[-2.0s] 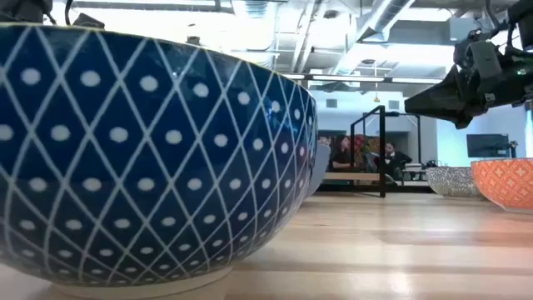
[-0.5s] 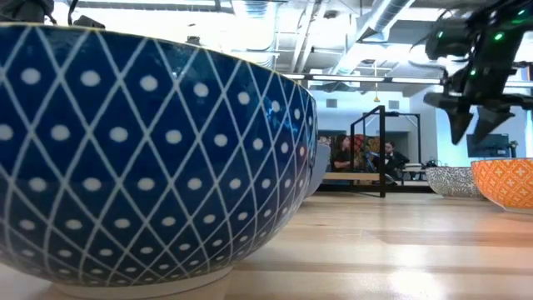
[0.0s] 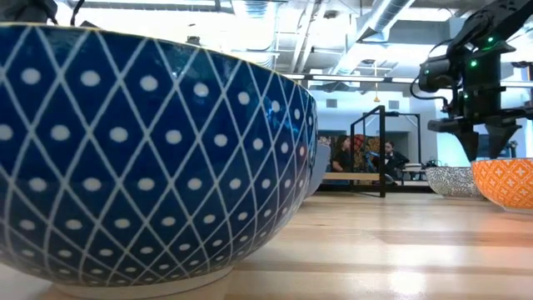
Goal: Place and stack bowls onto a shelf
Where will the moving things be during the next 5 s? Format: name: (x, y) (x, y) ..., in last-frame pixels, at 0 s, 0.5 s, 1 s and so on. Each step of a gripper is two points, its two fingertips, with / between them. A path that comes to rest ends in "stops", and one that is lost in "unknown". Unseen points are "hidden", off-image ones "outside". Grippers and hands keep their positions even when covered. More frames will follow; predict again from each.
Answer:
black-framed wooden shelf: (300, 158) (300, 158) (300, 158) (294, 158) (280, 156) (275, 156) (279, 155) (287, 153) (294, 152) (294, 155) (301, 156)
robot's left gripper: (154, 94)/(154, 89) (153, 98)/(154, 94) (131, 113)/(137, 111) (119, 131)/(127, 131) (114, 133)/(122, 134) (114, 150)/(122, 152) (155, 149)/(164, 148) (165, 145)/(174, 144) (165, 143)/(173, 143) (156, 147)/(164, 147) (150, 149)/(157, 152)
robot's right gripper: (473, 163)/(496, 160) (469, 164)/(491, 162) (455, 162)/(475, 160) (411, 134)/(425, 136) (356, 82)/(363, 91) (356, 77)/(362, 85) (357, 84)/(364, 90) (354, 83)/(361, 88) (351, 81)/(357, 86) stops

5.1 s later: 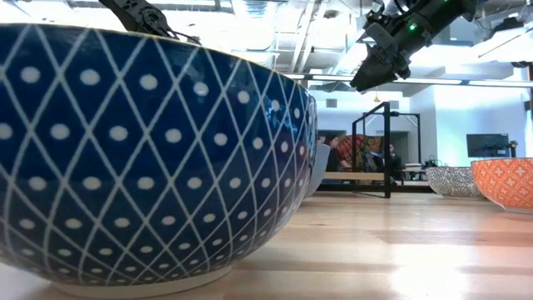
black-framed wooden shelf: (303, 156) (303, 156) (286, 156) (295, 156) (312, 157) stops
robot's left gripper: (142, 145)/(147, 149) (126, 146)/(131, 151) (104, 146)/(110, 150) (138, 144)/(143, 148) (109, 107)/(113, 113) (108, 132)/(116, 136) (96, 144)/(104, 148) (59, 148)/(70, 153) (48, 161)/(61, 166) (63, 158)/(77, 162) (97, 159)/(98, 159)
robot's right gripper: (351, 85)/(357, 90) (351, 85)/(357, 90) (354, 88)/(360, 93) (350, 84)/(357, 89) (353, 87)/(359, 92) (353, 87)/(360, 92) (354, 88)/(360, 93) (356, 90)/(362, 95) (356, 97)/(362, 100) stops

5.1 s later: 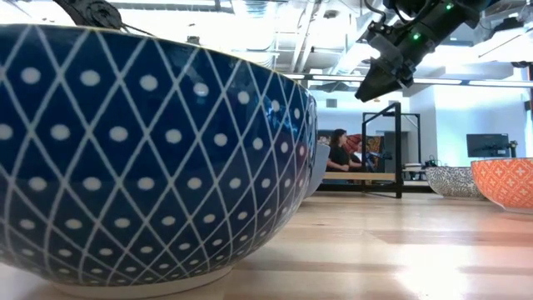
robot's left gripper: (98, 152)/(99, 152) (129, 71)/(129, 71) (213, 63)/(213, 63) (230, 119)/(230, 119) (229, 136)/(229, 136) (226, 138)/(232, 139) (229, 107)/(235, 109) (219, 54)/(227, 55) (167, 64)/(174, 61) (163, 74)/(169, 72) (184, 100)/(191, 99)
robot's right gripper: (356, 96)/(362, 100) (350, 90)/(357, 96) (338, 72)/(345, 79) (342, 78)/(349, 85) (343, 75)/(349, 84) (343, 75)/(349, 83) (344, 78)/(352, 84) (342, 71)/(349, 78) (328, 68)/(334, 80) (307, 128)/(317, 138) (302, 163)/(309, 169)

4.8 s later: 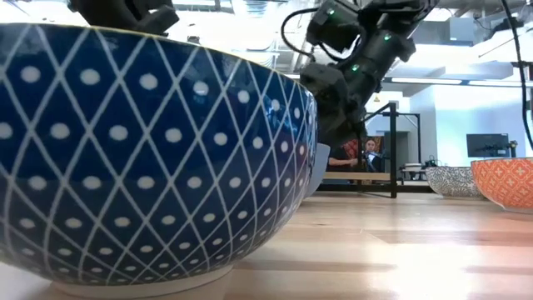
gray-blue bowl: (281, 173) (304, 170) (287, 124) (280, 106) (273, 91) (268, 85) (260, 89) (251, 86) hidden hidden hidden
robot's left gripper: (172, 89)/(178, 89) (195, 110)/(202, 109) (229, 88)/(236, 87) (240, 52)/(249, 50) (245, 56)/(253, 57) (248, 62)/(249, 63) (253, 72)/(253, 72) (243, 77)/(243, 77) (239, 93)/(239, 93) (248, 119)/(248, 119) (252, 119)/(252, 119)
robot's right gripper: (301, 150)/(311, 159) (297, 152)/(297, 153) (290, 99)/(291, 99) (294, 90)/(296, 89) (285, 73)/(287, 72) (281, 63)/(283, 62) (275, 51)/(283, 50) (305, 45)/(319, 46) (325, 71)/(337, 80) (326, 75)/(339, 84) (328, 83)/(340, 89)

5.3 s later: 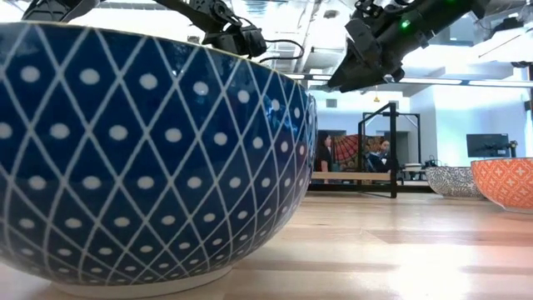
robot's left gripper: (248, 122)/(250, 121) (232, 93)/(236, 90) (161, 51)/(164, 42) (52, 97)/(55, 88) outside outside outside (27, 136)/(27, 136) (174, 26)/(173, 26) (240, 74)/(240, 74) (236, 109)/(236, 109)
robot's right gripper: (329, 84)/(342, 90) (337, 95)/(348, 100) (331, 84)/(339, 95) (310, 98)/(317, 108) (307, 88)/(314, 98) (303, 89)/(312, 99) (302, 81)/(307, 95) (301, 71)/(304, 87) (299, 55)/(301, 75) (298, 64)/(301, 81) (300, 80)/(304, 93)

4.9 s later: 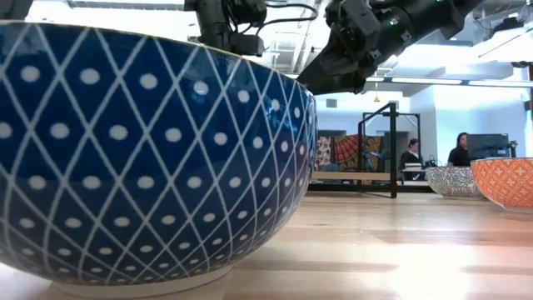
robot's left gripper: (236, 109)/(236, 109) (240, 115)/(240, 115) (243, 116)/(241, 116) (250, 83)/(247, 82) (246, 109)/(243, 109) (249, 108)/(247, 108) (250, 114)/(248, 115) (219, 87)/(216, 88) (125, 13)/(120, 4) outside outside
robot's right gripper: (300, 79)/(304, 92) (299, 81)/(304, 93) (301, 86)/(305, 97) (297, 82)/(303, 95) (300, 78)/(304, 92) (300, 79)/(305, 93) (303, 84)/(307, 97) (297, 74)/(303, 91) (248, 88)/(259, 112) outside/(118, 58) outside

